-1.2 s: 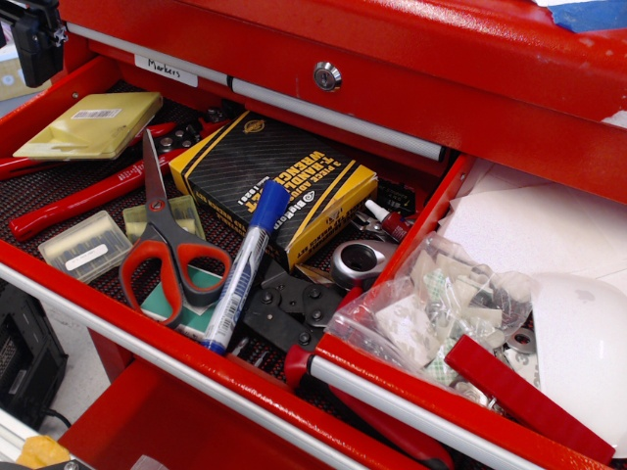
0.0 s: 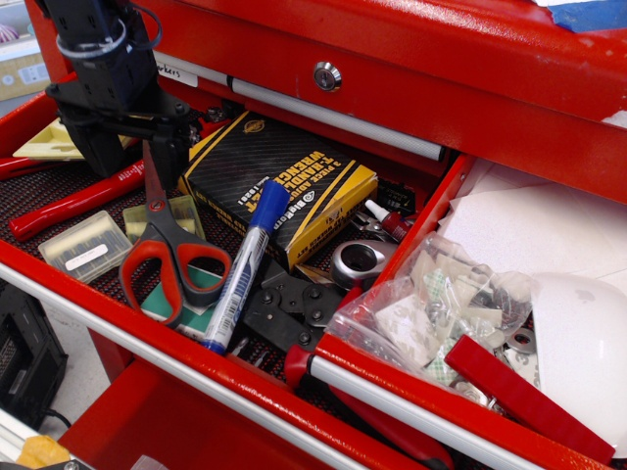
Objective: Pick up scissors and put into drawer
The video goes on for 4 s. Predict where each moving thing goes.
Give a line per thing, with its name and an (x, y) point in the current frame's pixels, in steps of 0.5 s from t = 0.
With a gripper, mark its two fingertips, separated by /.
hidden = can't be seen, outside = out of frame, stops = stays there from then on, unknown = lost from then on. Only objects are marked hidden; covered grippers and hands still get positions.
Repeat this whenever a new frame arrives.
red and gray scissors: (168, 245) (168, 245) (170, 243) (171, 243) (169, 243) (158, 221) (141, 188) (161, 155) (259, 137)
blue and white marker: (245, 266) (245, 266) (247, 264) (247, 266) (244, 270) (239, 269) (232, 267) (225, 266) (225, 266)
black robot gripper: (107, 176)/(170, 189) (121, 204)/(184, 213) (132, 213)/(187, 218) (141, 216)/(182, 218) (144, 213)/(179, 215) (138, 177)/(172, 180) (133, 125)/(161, 129) (154, 75)/(179, 78) (229, 46)/(259, 47)

